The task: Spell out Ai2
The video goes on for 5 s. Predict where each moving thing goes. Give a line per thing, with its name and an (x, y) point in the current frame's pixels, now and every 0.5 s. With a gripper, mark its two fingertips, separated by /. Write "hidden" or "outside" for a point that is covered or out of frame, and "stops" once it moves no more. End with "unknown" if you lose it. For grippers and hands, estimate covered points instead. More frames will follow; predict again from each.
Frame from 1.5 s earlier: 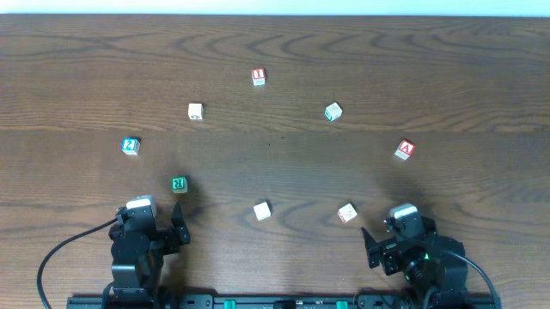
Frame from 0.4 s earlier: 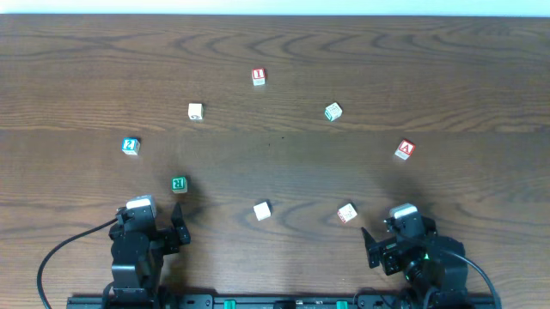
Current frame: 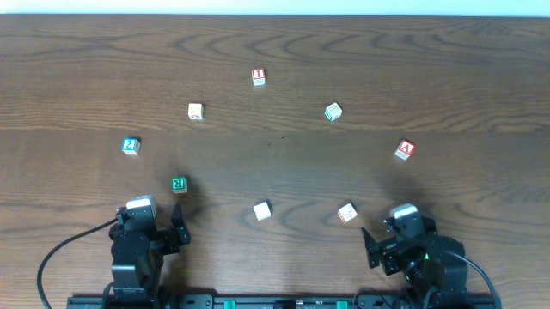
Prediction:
robot's right gripper: (364, 230)/(405, 215) (363, 225)/(404, 209) (341, 219)/(370, 203) (345, 193)/(366, 170) (289, 121)/(305, 104) (203, 94)/(238, 79) (219, 58)/(257, 48) (248, 70)/(282, 65) (236, 78)/(268, 72) (229, 85)/(263, 74) (240, 79)/(273, 71)

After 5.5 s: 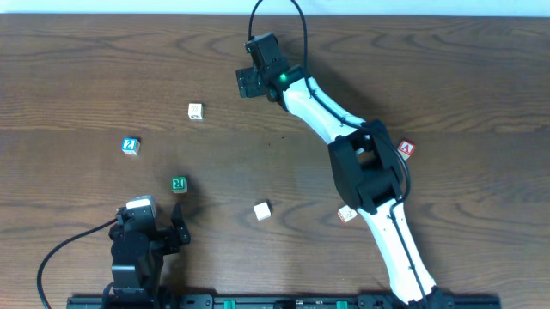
robot's right gripper: (242, 80)/(269, 75) (248, 81)/(263, 78) (250, 81)/(262, 79) (253, 62)/(263, 59) (290, 81)/(300, 79) (275, 134)/(285, 132) (276, 136)/(286, 135) (282, 137)/(292, 137) (281, 136)/(291, 136) (277, 137)/(288, 137) (274, 138)/(291, 138)

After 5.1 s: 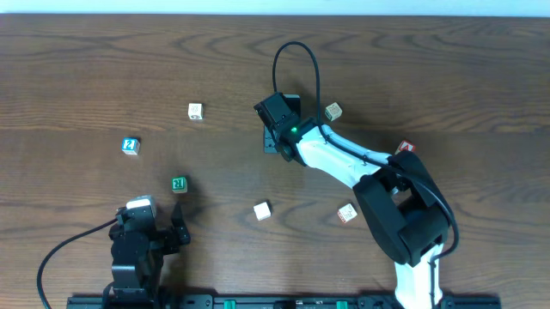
red letter A block: (405, 149) (405, 149) (405, 149) (405, 149) (405, 149) (405, 149) (404, 149) (401, 148) (395, 141) (389, 132) hidden
robot's right gripper: (273, 138)/(292, 138) (257, 114)/(296, 110) (266, 97)/(305, 73) (382, 75)/(429, 66) (387, 128)/(427, 137) (385, 143)/(418, 156) (389, 144)/(411, 153) (394, 144)/(407, 150) (393, 142)/(403, 145) (357, 89)/(367, 90) (264, 105)/(274, 104)

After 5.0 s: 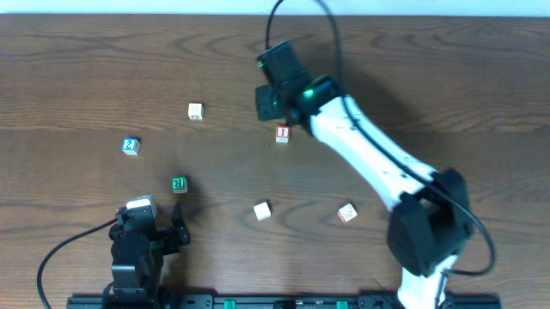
robot's right gripper: (266, 101)/(276, 100) (254, 125)/(264, 125) (257, 131)/(266, 131) (257, 128)/(267, 128) (259, 133)/(269, 133) (260, 135)/(269, 134) (257, 134)/(271, 134) (257, 133)/(271, 133) (258, 131)/(271, 131) (256, 129)/(270, 129) (261, 106)/(277, 106)

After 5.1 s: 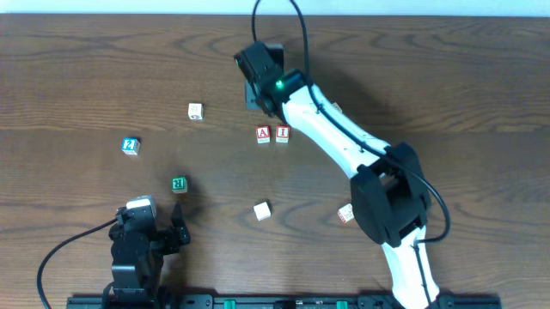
robot's left gripper: (135, 211)/(177, 204) (135, 211)/(177, 204) (135, 210)/(177, 204) (160, 204)/(196, 201) (134, 198)/(176, 190) (79, 169)/(125, 158) (66, 166)/(109, 157) (91, 129)/(131, 136) (101, 124)/(138, 134) (109, 130)/(144, 138) (115, 140)/(142, 143)
robot's right gripper: (258, 91)/(275, 91) (252, 49)/(285, 38) (314, 25)/(369, 14) (309, 62)/(358, 51) (308, 60)/(358, 49) (329, 56)/(379, 49) (335, 50)/(385, 44) stops

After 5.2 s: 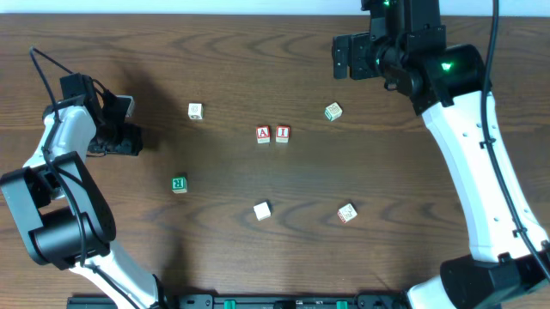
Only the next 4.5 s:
robot's left gripper: (117, 140)/(140, 143) (119, 142)/(139, 144) (122, 143)/(138, 145) (124, 143)/(136, 144) (125, 143)/(135, 144) (130, 120)/(140, 119) (243, 96)/(253, 99) (291, 117)/(300, 121) (301, 124)/(311, 126) (297, 125)/(307, 127)
robot's right gripper: (334, 51)/(383, 45) (334, 51)/(383, 45) (334, 50)/(383, 44) (334, 50)/(383, 44) (333, 47)/(383, 41) (346, 32)/(400, 25) (399, 45)/(469, 37) (436, 88)/(514, 79) (431, 87)/(508, 77) (422, 80)/(496, 70)

